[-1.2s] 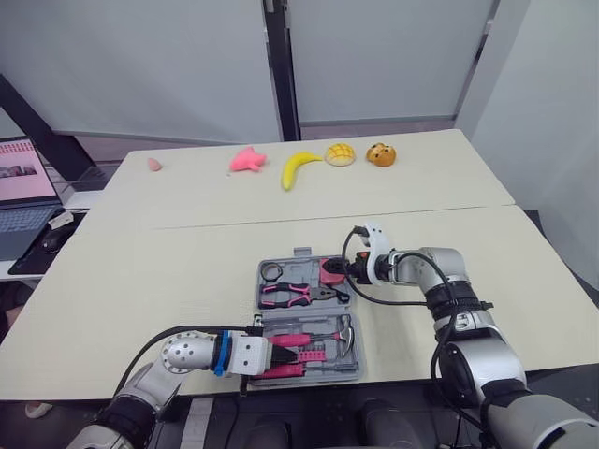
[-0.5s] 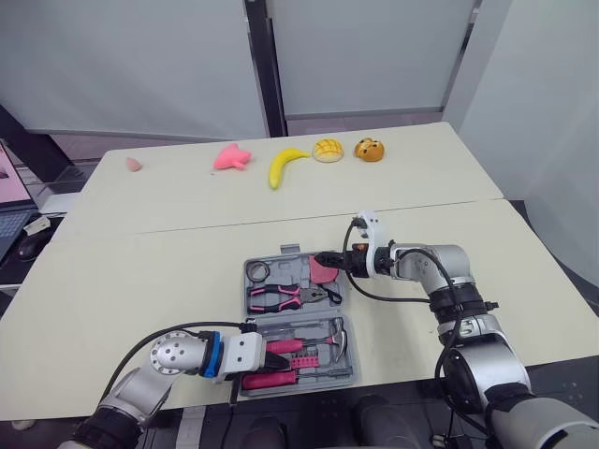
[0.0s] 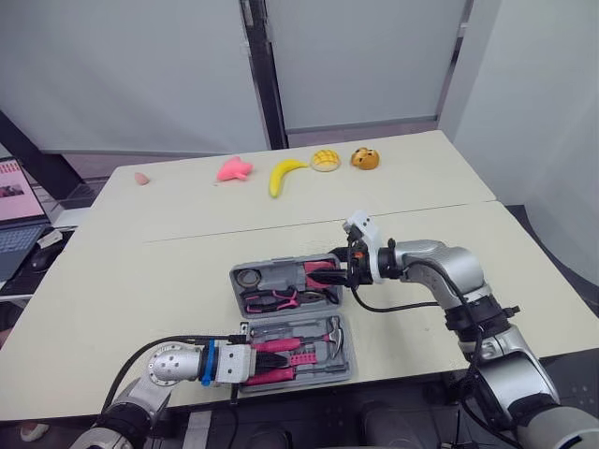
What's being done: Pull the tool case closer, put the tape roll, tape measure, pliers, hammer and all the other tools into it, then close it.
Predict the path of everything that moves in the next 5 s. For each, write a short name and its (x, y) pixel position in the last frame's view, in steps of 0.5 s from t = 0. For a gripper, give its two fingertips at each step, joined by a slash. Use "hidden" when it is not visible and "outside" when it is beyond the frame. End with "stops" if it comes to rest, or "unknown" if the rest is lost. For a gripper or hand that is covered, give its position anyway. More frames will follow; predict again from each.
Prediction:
grey tool case: (292, 324) (274, 325) (289, 323) (292, 319) (294, 317) (296, 316) (297, 316) (298, 315) (297, 316) (294, 318) (291, 320)
pink tape measure: (320, 274) (304, 272) (324, 271) (327, 268) (329, 268) (330, 268) (331, 268) (332, 268) (330, 268) (327, 268) (324, 270)
pink and black pliers: (282, 299) (265, 300) (278, 295) (286, 291) (288, 290) (290, 289) (291, 289) (292, 288) (290, 289) (288, 290) (284, 292)
black tape roll: (248, 278) (232, 277) (256, 268) (261, 264) (264, 263) (266, 263) (267, 263) (268, 263) (266, 264) (263, 265) (260, 266)
left gripper: (287, 359)/(285, 363) (236, 354)/(234, 358) (251, 290)/(249, 293) (269, 303)/(266, 307) (265, 322)/(263, 326) (267, 335)/(264, 338) (272, 342)/(270, 346) (278, 350)/(275, 353) (280, 354)/(278, 357) stops
right gripper: (328, 254)/(307, 274) (321, 259)/(307, 289) (317, 256)/(304, 296) (326, 262)/(316, 303) (333, 269)/(326, 314) (340, 272)/(333, 316) (348, 273)/(336, 312) (355, 273)/(340, 308) (347, 270)/(335, 296) (328, 266)/(324, 278) (314, 263)/(316, 268)

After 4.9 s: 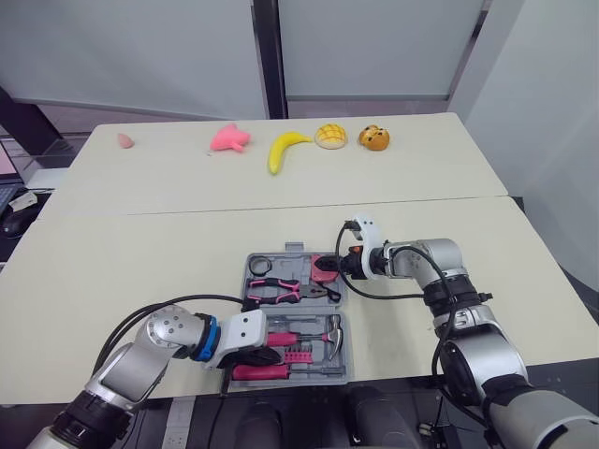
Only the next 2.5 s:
grey tool case: (292, 319) (288, 325) (285, 331) (283, 338) (287, 351) (289, 350)
pink tape measure: (324, 268) (322, 277) (321, 286) (320, 293) hidden hidden
pink and black pliers: (285, 291) (278, 296) (271, 302) (265, 306) hidden hidden
left gripper: (282, 356)/(279, 360) (268, 355)/(265, 359) (254, 354)/(251, 357) (234, 350)/(231, 354) (193, 336)/(190, 340) (221, 331)/(218, 335)
right gripper: (314, 262)/(315, 265) (316, 266)/(316, 283) (318, 270)/(317, 302) (326, 276)/(325, 321) (360, 290)/(364, 340) (366, 311)/(365, 340)

